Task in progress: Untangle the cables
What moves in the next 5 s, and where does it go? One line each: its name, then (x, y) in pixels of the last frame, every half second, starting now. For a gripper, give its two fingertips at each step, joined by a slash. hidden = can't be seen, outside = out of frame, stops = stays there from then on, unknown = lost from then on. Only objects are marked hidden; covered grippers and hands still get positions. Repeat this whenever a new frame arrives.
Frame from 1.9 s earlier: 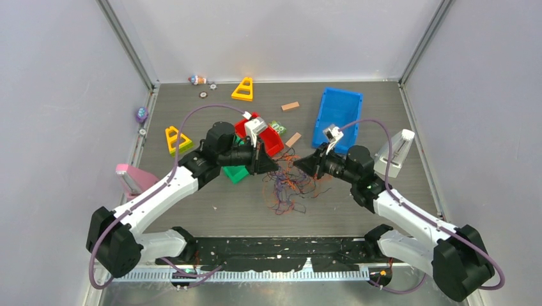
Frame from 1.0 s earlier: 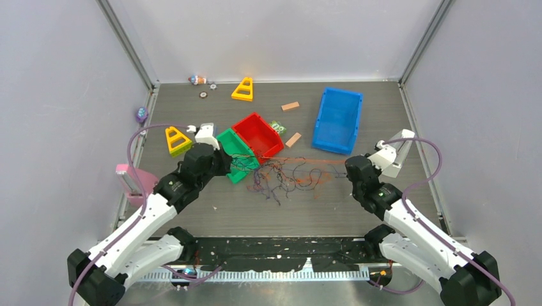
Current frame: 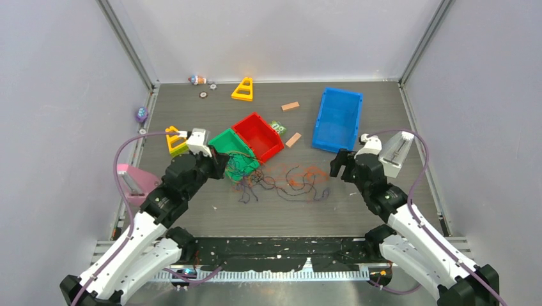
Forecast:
orange cable: (284, 174) (283, 174) (283, 175) (282, 175) (284, 173) (286, 171) (293, 157) (315, 114) (324, 98) (321, 106) (319, 106)
purple cable: (249, 184) (250, 185) (250, 186) (251, 187) (256, 188) stops
black cable: (275, 181) (276, 182) (277, 183) (278, 183) (282, 185) (284, 186) stops
robot's left gripper: (227, 155)/(228, 155) (235, 157)/(235, 158) (235, 157)/(236, 158) (234, 157)/(235, 157) (231, 152)/(250, 159) (261, 136)/(274, 150) (268, 171)/(270, 172) (263, 186)/(264, 186) (257, 179)/(260, 181) (249, 158)/(266, 169) (261, 146)/(278, 162)
robot's right gripper: (332, 163)/(353, 165) (298, 169)/(314, 162) (265, 170)/(275, 160) (265, 162)/(266, 161) (280, 148)/(281, 147) (282, 144)/(283, 143) (298, 99)/(298, 98) (331, 26)/(332, 25) (335, 35)/(336, 35) (331, 45)/(332, 45) (332, 44)/(333, 44)

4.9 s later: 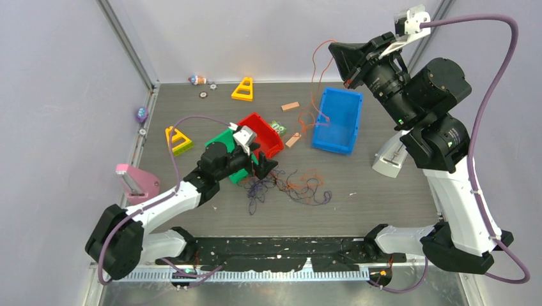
orange cable: (318, 106) (330, 106) (343, 106) (355, 106) (348, 116) (349, 118) (351, 67) (353, 88) (347, 114) (341, 128) (335, 134)
purple cable: (258, 190) (257, 190) (257, 190) (256, 189) (249, 193) stops
black cable: (287, 187) (286, 187) (284, 186) (283, 186) (278, 187) stops
robot's left gripper: (260, 146)/(278, 162) (281, 131)/(293, 143) (269, 158)/(269, 158) (222, 168)/(223, 168) (210, 168)/(210, 168) (233, 165)/(234, 166) (250, 168)/(251, 168) (258, 171)/(259, 171) (262, 172)/(263, 173) stops
robot's right gripper: (332, 44)/(333, 44) (331, 44)/(332, 44) (371, 42)/(372, 42) (425, 45)/(426, 45) (380, 66)/(381, 66) (371, 67)/(372, 67) (373, 40)/(374, 40) (360, 48)/(361, 48) (357, 71)/(358, 71) (347, 93)/(348, 93) (336, 129)/(338, 129)

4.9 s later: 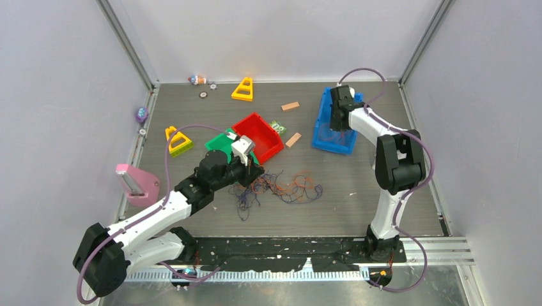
orange cable: (267, 184) (267, 184) (267, 184) (267, 180) (263, 168) (258, 153) (254, 145) (252, 145) (250, 145) (252, 145) (262, 143)
orange cable: (298, 188) (298, 188) (298, 188) (290, 191) (285, 193) (286, 195) (298, 199) stops
purple cable: (246, 194) (246, 194) (246, 194) (247, 195) (248, 196) (250, 200) (257, 200) stops
purple cable: (302, 193) (302, 193) (302, 193) (298, 194) (291, 197) (289, 202) (301, 205) stops
black cable: (276, 188) (276, 188) (276, 188) (273, 191) (270, 194) (270, 199) (280, 198) stops
robot's left gripper: (263, 169)/(264, 170) (263, 169)/(264, 170) (267, 166)/(267, 166) (270, 156)/(270, 157) (275, 140)/(275, 141) (249, 98)/(250, 98) (245, 97)/(245, 98) (245, 103)/(246, 104) (246, 106)/(247, 106) (248, 108)/(249, 108) (251, 110)/(251, 111)
robot's right gripper: (337, 129)/(338, 129) (321, 119)/(343, 120) (291, 163)/(309, 153) (271, 183)/(283, 166) (248, 176)/(258, 161) (266, 189)/(270, 186) (276, 186)/(294, 175) (259, 168)/(273, 149) (252, 162)/(265, 137) (244, 159)/(254, 131) (236, 146)/(236, 145)

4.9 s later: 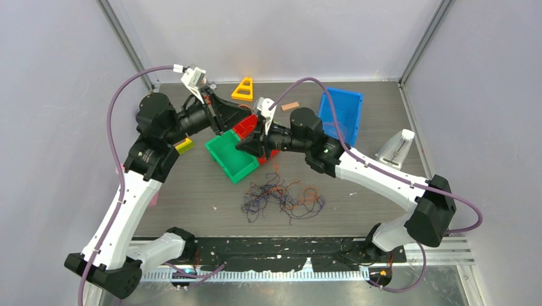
orange cable: (261, 144) (274, 136) (280, 119) (290, 101) (326, 82) (352, 68) (343, 86) (338, 99) (336, 123) stops
orange cable: (302, 199) (302, 199) (302, 199) (304, 198) (308, 197) stops
robot's left gripper: (251, 110)/(251, 110) (239, 125)/(257, 129) (255, 167)/(271, 175) (268, 190)/(272, 192) (272, 196)/(273, 196) (272, 196)/(273, 197) (271, 187)/(271, 187) (264, 178)/(271, 183) (260, 177)/(270, 183) (258, 177)/(269, 184) (255, 175)/(269, 184)
robot's right gripper: (236, 147)/(237, 144) (257, 135)/(257, 134) (273, 109)/(274, 109) (288, 93)/(289, 93) (333, 61)/(334, 61) (359, 36)/(360, 36) (355, 53)/(356, 53) (339, 72)/(339, 72) (331, 111)/(332, 112) (334, 122)/(337, 123) (326, 106)/(347, 110)

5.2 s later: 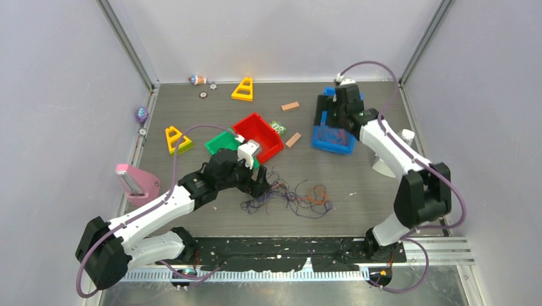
orange cable: (313, 197) (313, 197) (313, 197) (306, 190) (305, 187) (298, 193) (303, 198) (301, 197) (305, 198) (312, 199) (313, 199)
purple cable: (261, 199) (261, 199) (261, 199) (258, 194) (258, 184) (254, 181) (256, 186) (257, 188) (264, 191) (288, 182) (294, 181)
purple cable: (307, 204) (307, 204) (307, 204) (308, 197) (310, 190) (307, 192) (307, 196) (303, 196) (304, 195) (312, 194) (313, 194)
black cable: (290, 196) (290, 196) (290, 195) (286, 181) (304, 175) (315, 178) (297, 184) (293, 181) (295, 178) (312, 180) (315, 180)
robot's left gripper: (253, 174)/(270, 186) (253, 182)/(267, 191) (259, 193)/(265, 197) (253, 192)/(253, 192) (224, 177)/(225, 177) (221, 172)/(222, 172) (244, 166)/(245, 167) (252, 163)/(253, 164) (253, 153)/(268, 165) (248, 176)/(268, 184) (258, 174)/(279, 185)
robot's right gripper: (314, 121)/(337, 123) (286, 184)/(298, 175) (282, 179)/(283, 178) (304, 156)/(305, 156) (367, 155)/(368, 155) (369, 151)/(375, 153) (277, 186)/(291, 168) (254, 190)/(263, 170) (272, 174)/(273, 173) (319, 157)/(320, 157) (321, 162)/(322, 162)

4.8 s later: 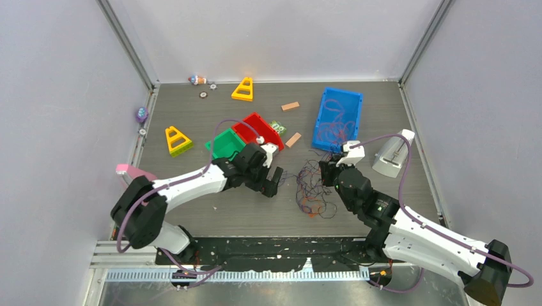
orange cable: (313, 199) (313, 199) (307, 196) (281, 189) (272, 190) (271, 191) (271, 192) (281, 192) (304, 192) (329, 192) (330, 192)
purple cable: (294, 181) (295, 182) (289, 179) (272, 176) (265, 175) (265, 174) (265, 173) (256, 146) (241, 129) (226, 134) (229, 144)
purple cable: (313, 194) (313, 194) (307, 192) (281, 188) (271, 187) (271, 188) (270, 188) (282, 195) (304, 199) (324, 199) (325, 199)
black cable: (315, 180) (315, 180) (310, 180) (294, 183) (288, 186) (288, 186) (288, 186) (292, 189) (308, 189) (330, 188) (331, 188)
robot's left gripper: (256, 181)/(276, 191) (266, 177)/(284, 188) (271, 180)/(272, 180) (256, 161)/(257, 161) (258, 158)/(259, 158) (260, 156)/(261, 157) (262, 158)/(262, 158) (260, 146)/(261, 147) (222, 121)/(223, 121) (227, 131)/(228, 131) (219, 136)/(220, 136)
robot's right gripper: (321, 162)/(322, 162) (324, 160)/(325, 160) (332, 166)/(333, 166) (312, 177)/(335, 173) (278, 188)/(294, 173) (264, 181)/(279, 163) (264, 173)/(278, 152) (263, 165)/(275, 157) (317, 177)/(319, 177) (341, 175)/(343, 176) (341, 175)/(343, 175)

